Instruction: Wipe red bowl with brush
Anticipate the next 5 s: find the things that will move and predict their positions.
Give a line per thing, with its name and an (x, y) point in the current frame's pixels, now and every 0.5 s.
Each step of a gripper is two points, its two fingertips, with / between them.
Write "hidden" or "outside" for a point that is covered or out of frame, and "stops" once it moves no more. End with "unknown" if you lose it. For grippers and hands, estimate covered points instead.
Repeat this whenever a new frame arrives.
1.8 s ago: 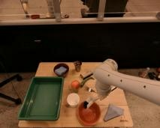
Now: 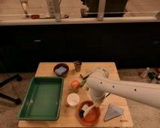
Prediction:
white dish brush with dark bristles: (88, 109) (88, 110) (88, 111) (88, 110) (89, 109) (89, 110) (90, 111) (92, 112) (92, 110) (91, 107) (89, 109)
robot's right gripper: (96, 106)/(95, 105) (96, 106)/(95, 105) (95, 107)/(94, 106) (96, 106)/(95, 105) (97, 106)/(96, 105) (96, 106)/(95, 105) (97, 107)/(96, 106) (99, 108)/(98, 107) (101, 107)/(100, 106) (99, 104)/(98, 103) (94, 104)/(93, 103)

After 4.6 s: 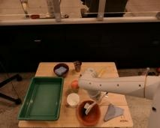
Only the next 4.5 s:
white dish brush with dark bristles: (91, 107) (89, 110) (92, 112) (96, 111) (92, 108) (88, 108) (88, 111) (94, 111) (94, 109) (94, 107)
robot's right gripper: (98, 103)/(97, 102) (94, 105)/(93, 104) (99, 108)/(98, 107) (103, 107)/(102, 107) (100, 104)/(99, 103) (95, 104)/(93, 103) (94, 106)/(93, 105) (101, 108)/(99, 107) (102, 106)/(101, 105) (99, 103)/(97, 102)

